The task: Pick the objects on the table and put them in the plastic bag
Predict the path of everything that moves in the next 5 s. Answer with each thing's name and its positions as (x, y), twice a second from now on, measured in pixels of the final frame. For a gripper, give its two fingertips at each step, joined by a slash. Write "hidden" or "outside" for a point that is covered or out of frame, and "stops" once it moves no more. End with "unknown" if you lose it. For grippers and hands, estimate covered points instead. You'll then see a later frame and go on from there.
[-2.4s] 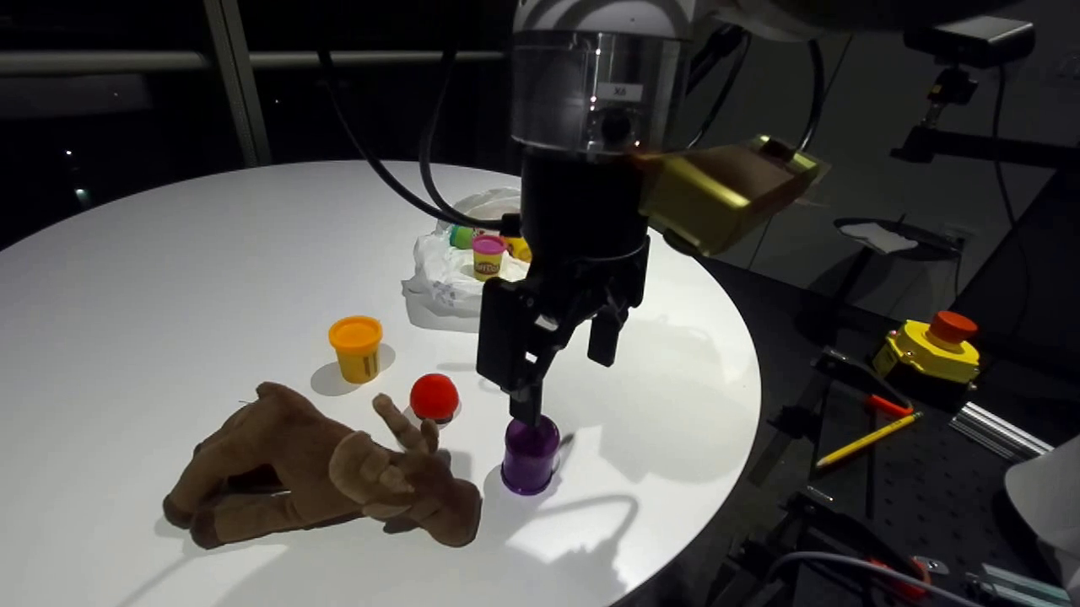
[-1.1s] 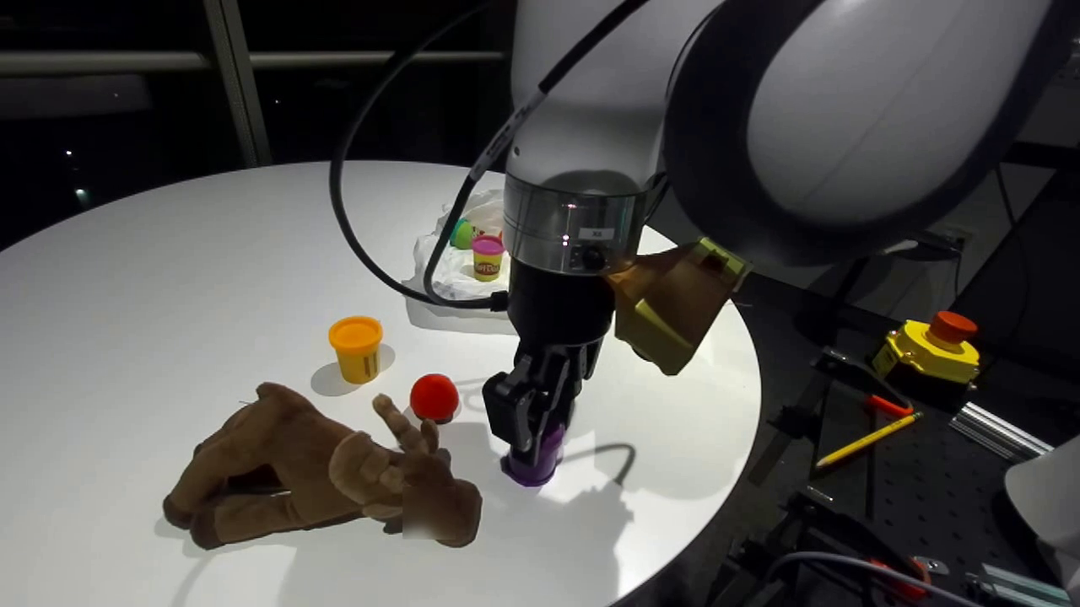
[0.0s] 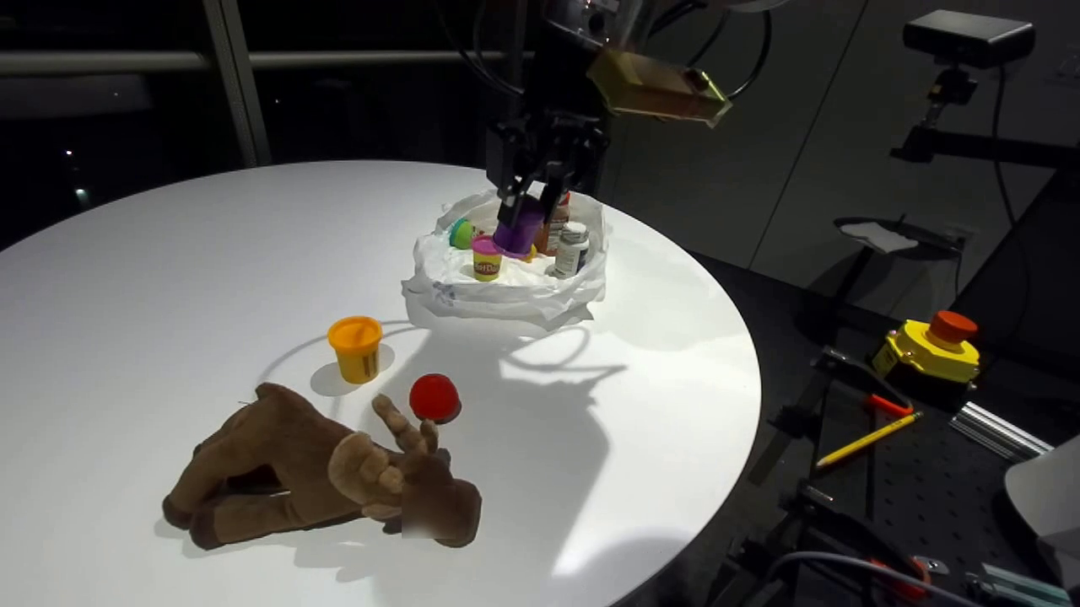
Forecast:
purple plastic cup: (520, 228) (537, 236) (544, 254) (547, 265) (547, 265) (547, 265) hidden hidden hidden hidden hidden
red ball: (434, 398) (434, 398) (434, 398) (434, 398) (434, 398) (434, 398) (434, 398) (435, 398) (437, 396) (472, 336) (506, 276)
gripper: (539, 219)/(507, 224) (554, 228)/(525, 232) (565, 249)/(536, 255) (541, 212)/(486, 220) (474, 257)/(407, 278) (487, 321)/(427, 357) (492, 360)/(436, 404) (472, 374)/(418, 422) (450, 385)/(422, 410) (452, 305)/(422, 322) (531, 227)/(505, 234)

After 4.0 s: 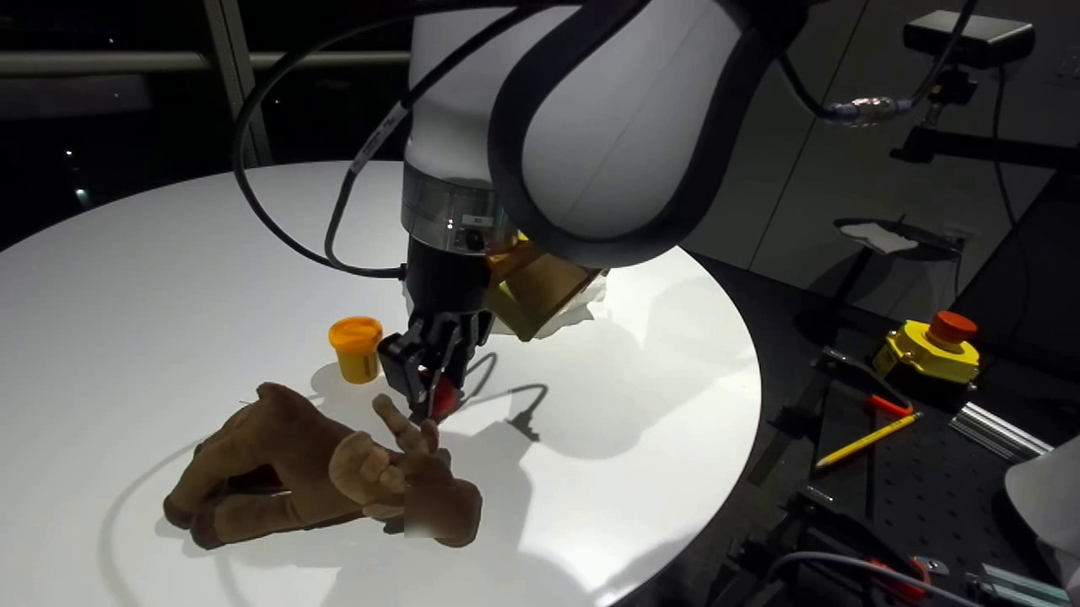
red ball: (437, 396) (472, 336) (506, 276) (520, 261) (513, 280) stops
gripper: (450, 385)/(422, 410) (452, 305)/(422, 322) (531, 227)/(505, 234) (537, 254)/(507, 263) (518, 218)/(464, 230) (463, 226)/(393, 239) (426, 269)/(344, 292) (415, 309)/(335, 339) (413, 302)/(336, 331) stops

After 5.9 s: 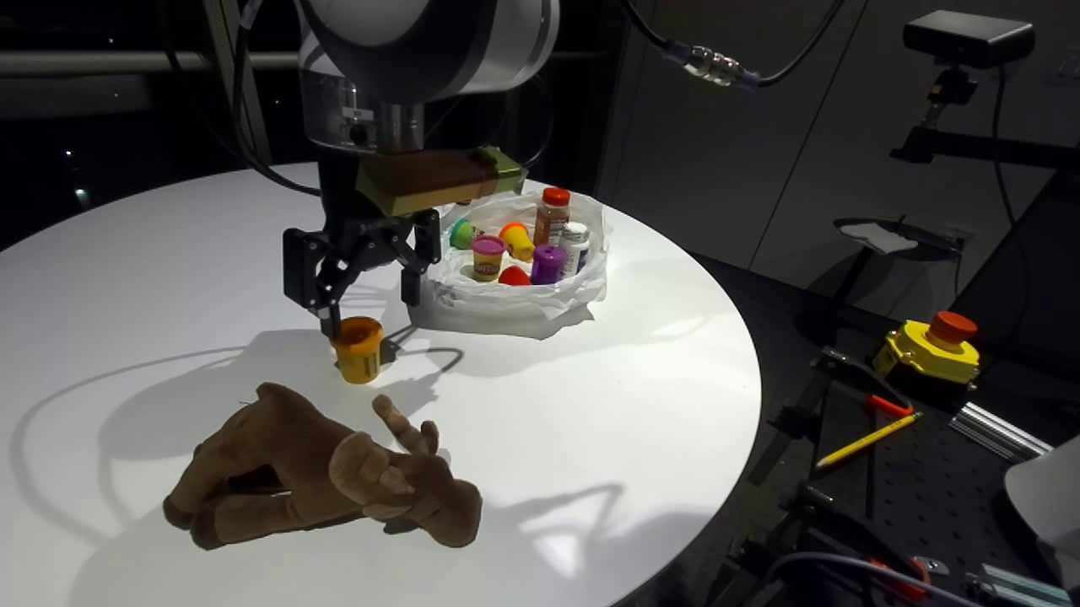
orange play dough tub: (356, 349) (357, 349) (364, 344) (377, 302) (404, 283) (434, 271) (464, 258) (469, 272) stops
gripper: (408, 303)/(337, 334) (397, 310)/(327, 347) (382, 327)/(339, 351) (386, 300)/(346, 317) (458, 246)/(420, 255) (467, 240)/(431, 249) (478, 249)/(444, 260) (485, 248)/(437, 264) (419, 212)/(340, 240) (303, 299)/(203, 358) (286, 373)/(210, 459)

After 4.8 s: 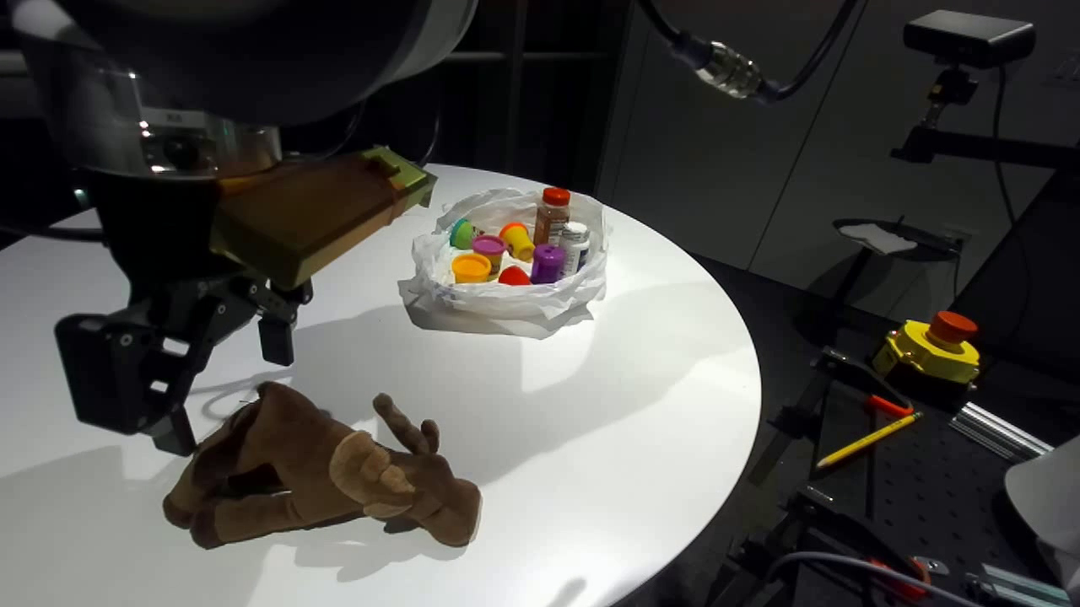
brown plush moose: (321, 472) (323, 469) (325, 465) (361, 381) (421, 242) (474, 177) (520, 196) (525, 211) (523, 226) (521, 239) (521, 239)
gripper: (275, 362)/(185, 444) (322, 378)/(262, 465) (315, 411)/(274, 484) (303, 381)/(285, 404) (355, 205)/(343, 214) (476, 120)/(464, 129) (513, 162)/(504, 170) (517, 182)/(510, 190) (509, 197)/(495, 215) (518, 170)/(479, 212) (521, 145)/(473, 185)

